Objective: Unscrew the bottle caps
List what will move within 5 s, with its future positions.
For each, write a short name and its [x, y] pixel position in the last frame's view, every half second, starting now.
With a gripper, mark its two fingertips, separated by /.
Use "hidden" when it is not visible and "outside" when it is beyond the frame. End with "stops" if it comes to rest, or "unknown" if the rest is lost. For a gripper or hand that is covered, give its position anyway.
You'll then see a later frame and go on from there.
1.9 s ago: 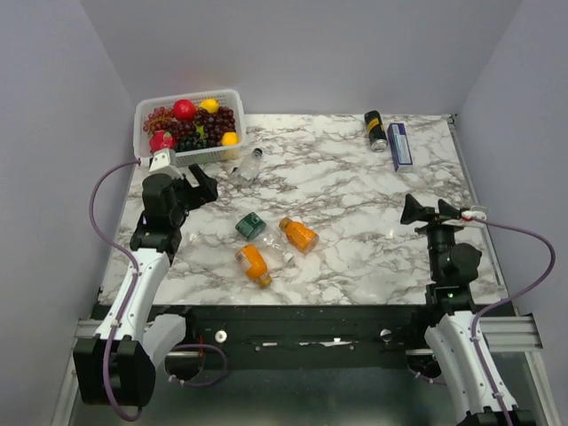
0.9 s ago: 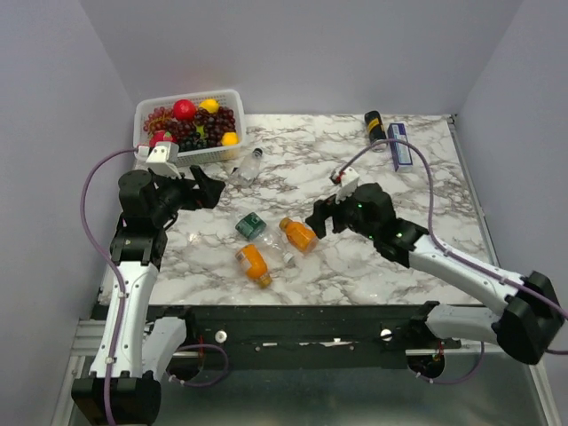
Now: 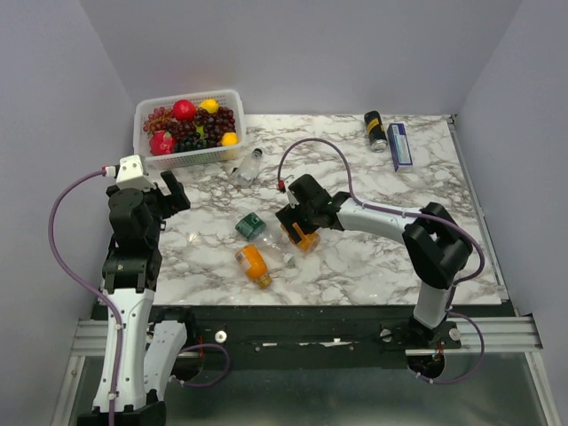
orange juice bottle: [300, 235] [305, 234] [311, 227] [314, 222] [326, 223] [327, 221] [325, 221] [323, 223] [323, 227] [326, 241] [326, 242]
gold bottle cap: [285, 224] hidden [297, 210] [303, 201] [324, 199] [327, 197] [328, 198] [326, 200] [325, 202] hidden hidden
robot's left gripper: [146, 191]/[179, 183] [167, 191]/[198, 187] [171, 185]/[203, 184] [273, 178]/[292, 194] [314, 216]/[319, 240] [320, 223]/[328, 249] [318, 222]/[330, 242] [325, 232]/[332, 248] [324, 234]/[332, 248] [320, 246]/[331, 263] [318, 246]/[329, 264]
robot's right gripper: [292, 236]/[312, 220] [295, 236]/[310, 224] [299, 228]/[314, 217] [299, 220]/[313, 210] [316, 217]/[327, 211] [316, 215]/[326, 210] [314, 217]/[321, 211] [314, 218]/[321, 211] [316, 218]/[327, 211] [331, 211]/[348, 208] [328, 214]/[338, 212]

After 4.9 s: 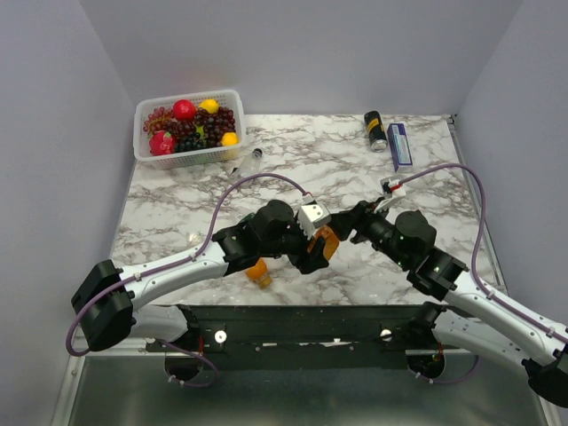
orange juice bottle: [326, 242] [325, 243] [323, 241] [318, 243] [319, 249] [319, 256] [317, 248] [313, 238] stops
gold bottle cap: hidden hidden hidden hidden hidden [328, 233] [326, 227] [324, 221] hidden hidden hidden
robot's left gripper: [318, 246]/[329, 263] [317, 246]/[328, 264] [315, 239]/[330, 263] [315, 241]/[326, 258] [318, 243]/[327, 261] [325, 252]/[327, 270] [322, 248]/[327, 266] [309, 234]/[320, 251] stops
robot's right gripper: [326, 214]/[339, 212] [326, 215]/[336, 213] [324, 217]/[334, 214] [317, 220]/[325, 217] [321, 220]/[327, 215] [322, 229]/[326, 220] [323, 232]/[331, 219] [327, 224]/[342, 215] [317, 222]/[329, 217] [313, 221]/[324, 217] [311, 221]/[322, 217]

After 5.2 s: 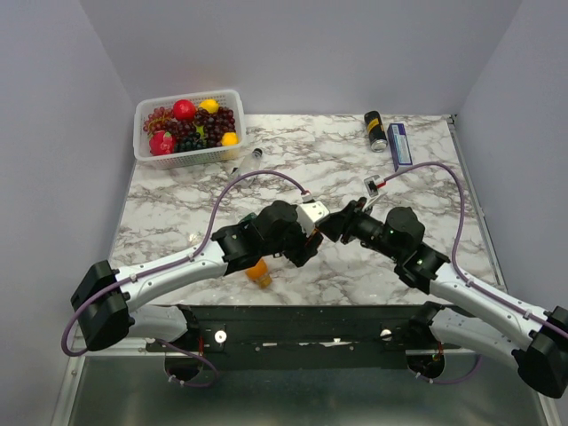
orange juice bottle: [309, 240] [311, 247] [314, 268] [316, 260] [311, 239] [308, 237] [310, 239] [310, 239] [310, 240] [310, 245] [311, 256]
gold bottle cap: hidden hidden [326, 247] [326, 240] [319, 221] hidden hidden hidden hidden hidden hidden
robot's left gripper: [304, 235]/[317, 252] [311, 242]/[320, 259] [321, 266]/[319, 285] [322, 258]/[322, 277] [307, 226]/[317, 246] [302, 226]/[316, 245] [303, 229]/[317, 248] [302, 229]/[315, 248] [300, 232]/[313, 250] [304, 236]/[316, 256] [314, 253]/[317, 274]
robot's right gripper: [312, 220]/[318, 218] [314, 226]/[319, 220] [320, 251]/[320, 239] [321, 261]/[322, 238] [326, 247]/[333, 227] [320, 226]/[331, 218] [318, 221]/[329, 214] [312, 222]/[322, 215] [305, 221]/[316, 215] [304, 223]/[311, 217] [307, 237]/[311, 227]

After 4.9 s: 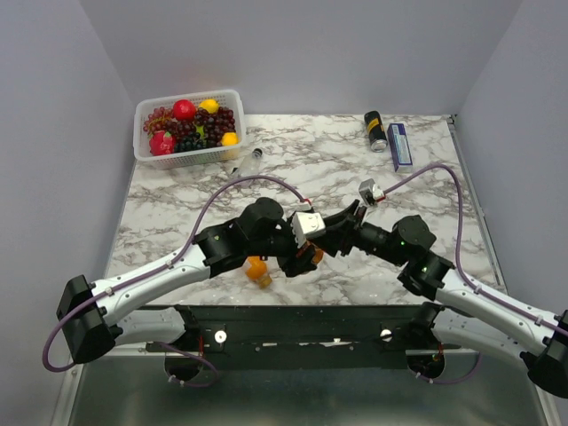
orange juice bottle: [310, 254] [314, 260] [309, 252] [299, 232] [289, 215] [289, 215] [289, 215] [290, 216] [294, 220] [301, 228] [303, 231]
gold bottle cap: hidden [335, 233] hidden hidden hidden hidden hidden [328, 189] stops
robot's left gripper: [310, 246]/[317, 267] [318, 256]/[319, 278] [313, 243]/[319, 263] [293, 213]/[306, 231] [283, 205]/[299, 221] [283, 205]/[299, 221] [283, 205]/[299, 221] [282, 206]/[298, 222] [286, 210]/[301, 226] [298, 223]/[309, 241] [299, 225]/[310, 243]
robot's right gripper: [304, 233]/[309, 224] [314, 236]/[318, 226] [337, 223]/[345, 217] [356, 211]/[366, 210] [337, 196]/[347, 196] [314, 166]/[325, 166] [318, 176]/[329, 176] [316, 177]/[333, 178] [321, 161]/[337, 158] [309, 214]/[317, 202] [299, 223]/[309, 213]

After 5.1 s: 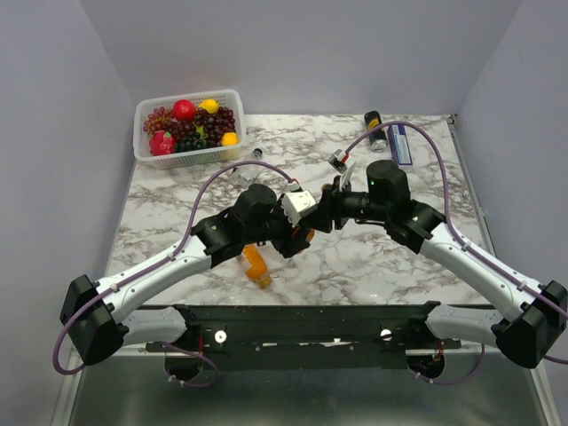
orange juice bottle: [303, 231] [310, 226] [343, 177] [351, 177] stops
robot's left gripper: [299, 226]/[310, 244] [294, 219]/[311, 245] [287, 213]/[307, 238] [287, 213]/[307, 237] [287, 213]/[307, 237] [287, 213]/[307, 237] [299, 218]/[315, 244] [222, 170]/[254, 181] [224, 175]/[255, 185] stops
robot's right gripper: [300, 222]/[306, 215] [314, 208]/[321, 204] [340, 164]/[351, 163] [348, 162]/[358, 162] [349, 165]/[359, 165] [343, 164]/[366, 165] [355, 150]/[380, 150] [310, 221]/[328, 209] [263, 293]/[280, 277] [254, 285]/[274, 273] [256, 283]/[267, 276]

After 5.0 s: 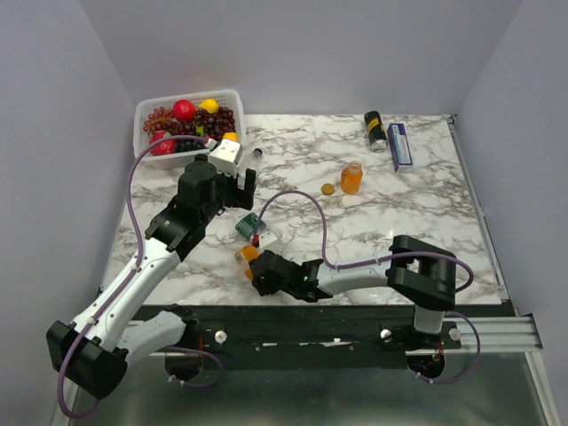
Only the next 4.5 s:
orange juice bottle: [252, 264] [291, 276] [318, 289] [326, 297] [331, 295] [325, 253] [311, 226] [307, 222] stops
gold bottle cap: hidden hidden hidden hidden hidden [347, 249] [333, 218] [330, 212] hidden hidden
robot's left gripper: [224, 174]/[255, 184] [252, 180]/[277, 197] [314, 253]/[308, 282] [317, 280]/[309, 306] [322, 288]/[316, 305] [312, 254]/[315, 272] [294, 222]/[305, 241] stops
robot's right gripper: [255, 282]/[266, 276] [296, 294]/[304, 285] [336, 314]/[340, 304] [341, 313]/[345, 302] [345, 311]/[350, 300] [338, 282]/[358, 262] [325, 220]/[343, 214] [327, 205]/[339, 207] [326, 203]/[331, 204] [324, 204]/[328, 201]

